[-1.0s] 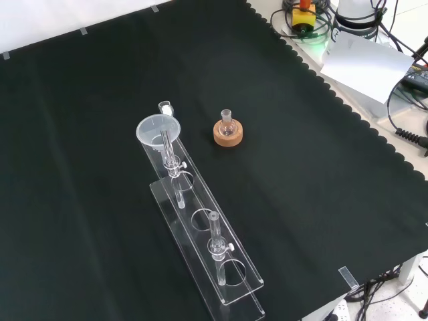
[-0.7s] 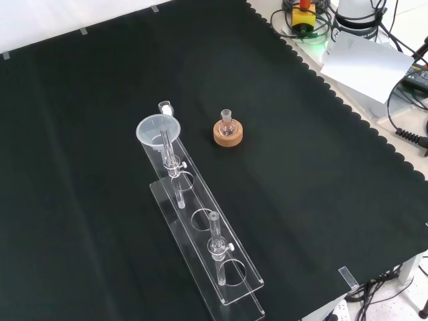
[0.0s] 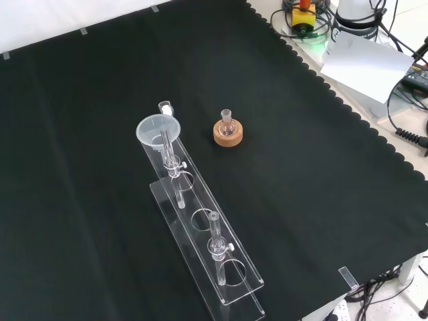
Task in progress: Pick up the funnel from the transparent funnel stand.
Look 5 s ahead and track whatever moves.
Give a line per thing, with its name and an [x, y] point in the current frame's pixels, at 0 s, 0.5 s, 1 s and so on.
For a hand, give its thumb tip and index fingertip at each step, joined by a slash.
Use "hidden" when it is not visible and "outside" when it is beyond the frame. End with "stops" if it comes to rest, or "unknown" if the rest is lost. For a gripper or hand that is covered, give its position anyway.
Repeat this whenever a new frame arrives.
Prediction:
white five-fingered robot hand: outside outside [172, 6]/[130, 1] [158, 37]/[114, 35] [161, 87]/[112, 86] [171, 112]/[120, 112] [185, 122]/[126, 127] [191, 129]/[128, 138] [192, 131]/[129, 144] [190, 133]/[128, 148] [189, 134]/[126, 150]

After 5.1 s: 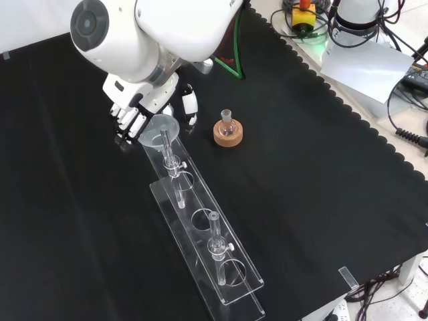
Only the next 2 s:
translucent plastic funnel: [158, 133] [161, 132] [165, 121] [166, 102] [160, 74]
white five-fingered robot hand: [189, 134]/[126, 150] [191, 132]/[132, 150] [195, 124]/[138, 135] [196, 105]/[135, 114] [191, 77]/[126, 80]

